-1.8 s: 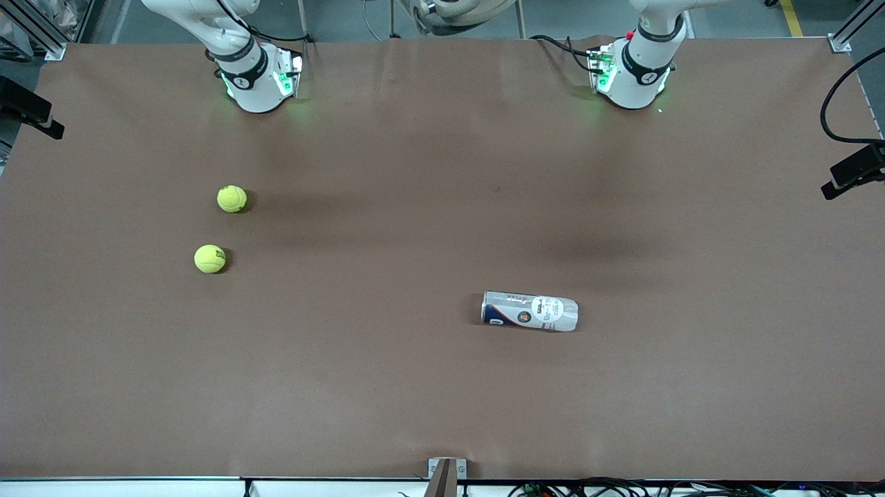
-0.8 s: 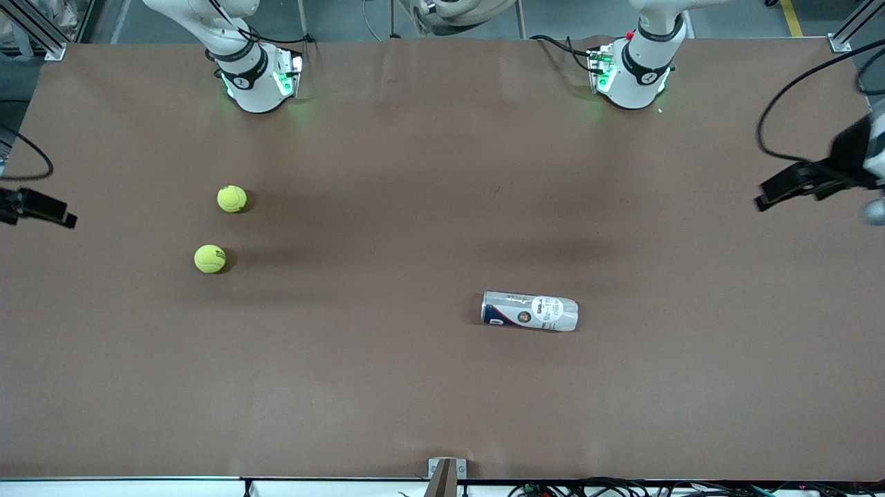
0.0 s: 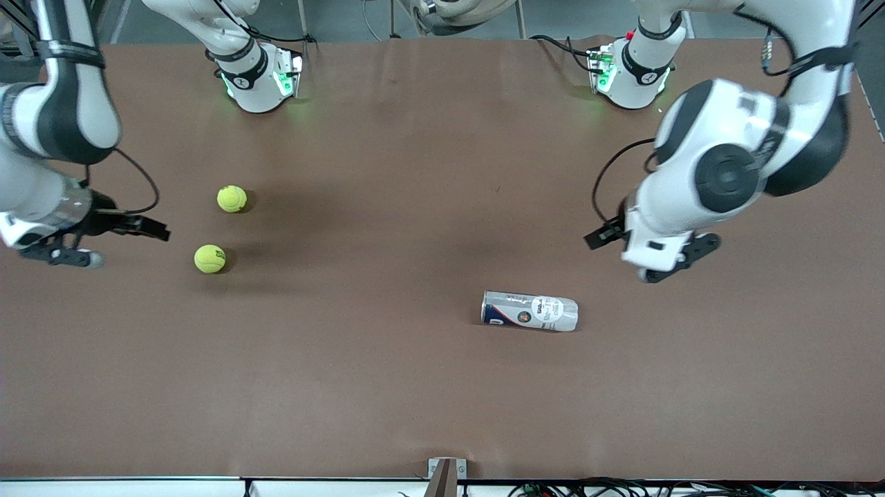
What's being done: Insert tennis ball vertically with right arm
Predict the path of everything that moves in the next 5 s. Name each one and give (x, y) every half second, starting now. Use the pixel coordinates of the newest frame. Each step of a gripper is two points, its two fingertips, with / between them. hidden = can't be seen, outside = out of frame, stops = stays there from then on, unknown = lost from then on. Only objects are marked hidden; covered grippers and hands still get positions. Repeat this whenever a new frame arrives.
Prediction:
yellow tennis ball: (232, 199) (232, 199) (232, 199) (232, 199) (232, 199) (227, 201) (208, 221) (215, 245) (221, 257) (226, 255) (231, 253)
clear tennis ball can with white and blue label: (530, 312) (530, 312) (530, 312) (530, 312) (530, 312) (530, 312) (530, 312) (530, 312) (515, 304) (484, 286) (452, 269)
robot's left gripper: (597, 238)/(638, 215) (553, 269)/(579, 234) (560, 315)/(570, 275) (536, 321)/(544, 284) (544, 327)/(547, 289) (544, 330)/(545, 293) (543, 329)/(544, 293) (540, 329)/(542, 293) (539, 326)/(541, 301) (524, 319)/(525, 298) (467, 288)/(467, 266)
robot's right gripper: (123, 231)/(163, 237) (177, 216)/(213, 221) (204, 210)/(236, 216) (212, 202)/(243, 208) (219, 195)/(244, 200) (218, 198)/(240, 202) (197, 218)/(220, 223) (201, 245)/(222, 255) (210, 253)/(230, 265) (210, 254)/(230, 265) (217, 248)/(235, 262)

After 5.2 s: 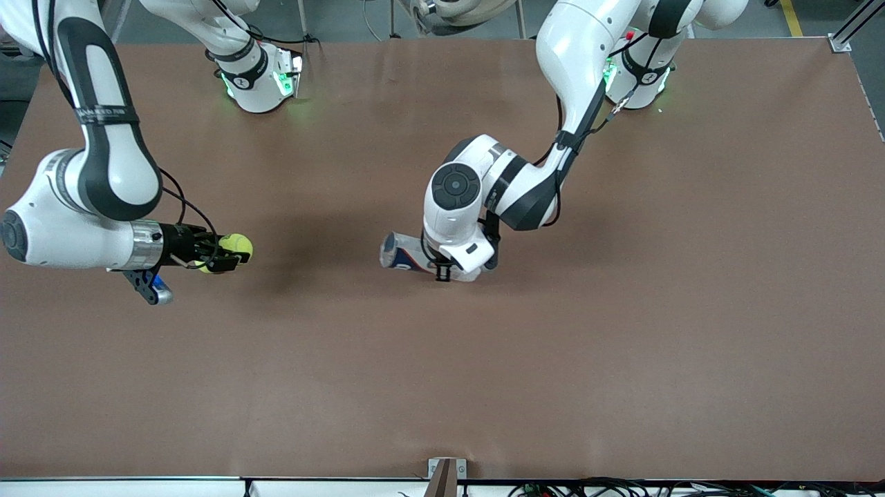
yellow tennis ball: (236, 248) (256, 234) (301, 228) (335, 223) (349, 225) (357, 231) (363, 233) (369, 237) (375, 242) (387, 249) (391, 251)
clear tennis ball can with white and blue label: (430, 258) (399, 257) (388, 248) stops
robot's left gripper: (442, 273)/(443, 252) (405, 277)/(408, 255) (395, 269)/(398, 248) (394, 267)/(395, 246) (397, 271)/(395, 248) stops
robot's right gripper: (229, 241)/(246, 256) (252, 221)/(267, 240) (299, 218)/(312, 240) (335, 210)/(347, 235) (345, 215)/(359, 239) (354, 220)/(367, 244) (358, 221)/(372, 244) (361, 221)/(377, 248) (352, 223)/(371, 256) (234, 255)/(263, 279) (142, 280)/(174, 289)

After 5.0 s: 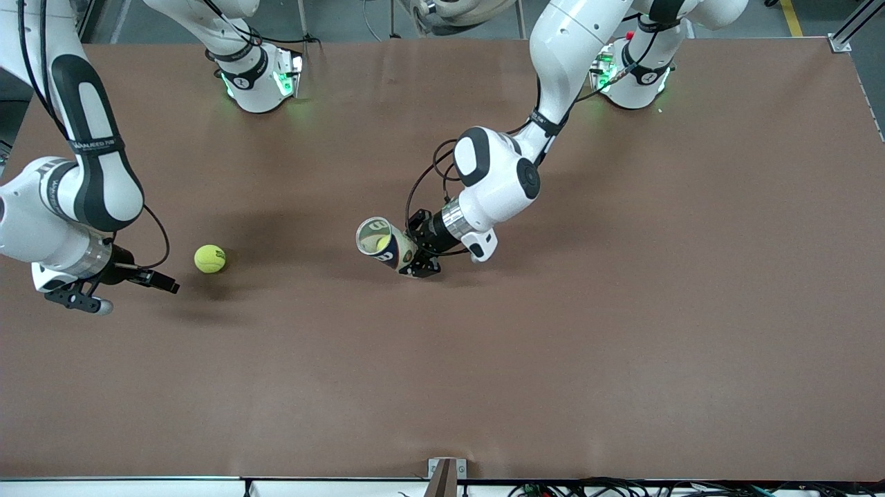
yellow tennis ball: (210, 258) (210, 258) (210, 258) (210, 258) (201, 258) (209, 256) (276, 244) (353, 225) (372, 238) stops
robot's right gripper: (142, 280)/(174, 288) (178, 263)/(209, 269) (183, 260)/(214, 266) (190, 254)/(219, 259) (199, 251)/(219, 254) (192, 247)/(213, 255) (280, 227)/(299, 244) (351, 212)/(368, 235) (368, 222)/(384, 244) (365, 227)/(382, 248) (355, 222)/(380, 256)

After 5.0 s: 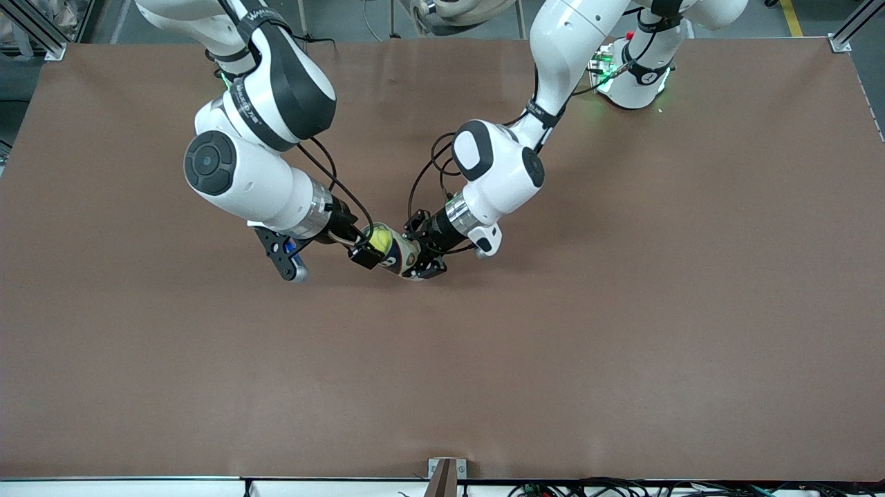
yellow tennis ball: (398, 257) (397, 256) (396, 256) (394, 255) (397, 255) (400, 255) (405, 260) (411, 268) stops
yellow tennis ball: (376, 242) (376, 242) (375, 242) (375, 242) (383, 238) (392, 236) (399, 245) (407, 256) stops
clear tennis ball can with white and blue label: (396, 253) (395, 252) (394, 252) (393, 251) (395, 251) (398, 250) (404, 255) (409, 260) stops
robot's right gripper: (355, 223)/(380, 256) (308, 245)/(337, 274) (182, 272)/(220, 286) (110, 274)/(151, 279) (58, 260)/(105, 263) (39, 241)/(90, 243) (48, 249)/(99, 252) (61, 230)/(111, 232) (40, 232)/(93, 234) (24, 207)/(80, 209) (19, 188)/(76, 190)

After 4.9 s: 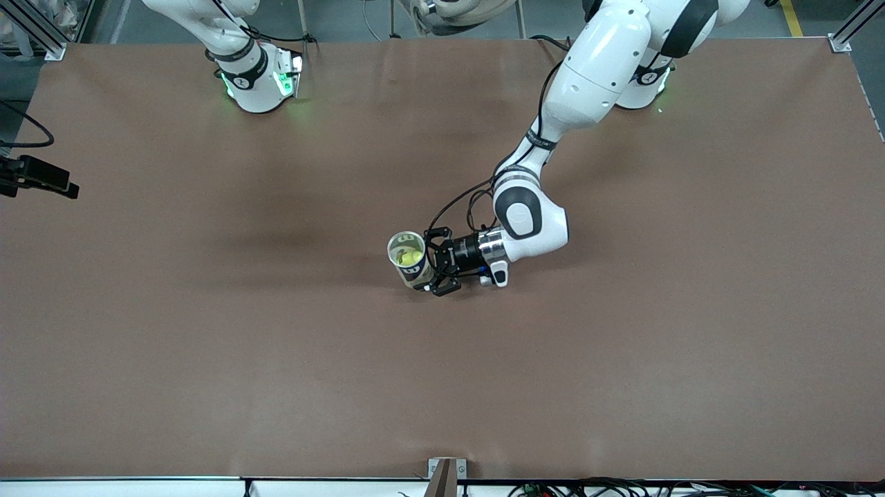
robot's left gripper: (414, 288)/(409, 252) (424, 287)/(419, 251) (439, 279)/(436, 243) (472, 271)/(477, 238) (507, 263)/(526, 237) (600, 264)/(631, 243) (660, 261)/(702, 248) (717, 236)/(769, 234) (777, 210)/(833, 204) (781, 217)/(837, 212) (765, 199)/(820, 194)
robot's right gripper: (18, 191)/(75, 193) (6, 170)/(64, 171) (23, 167)/(81, 167) (27, 156)/(85, 156) (20, 150)/(78, 149) (16, 149)/(74, 149) (15, 145)/(75, 144) (17, 138)/(76, 138) (7, 137)/(68, 137) stops

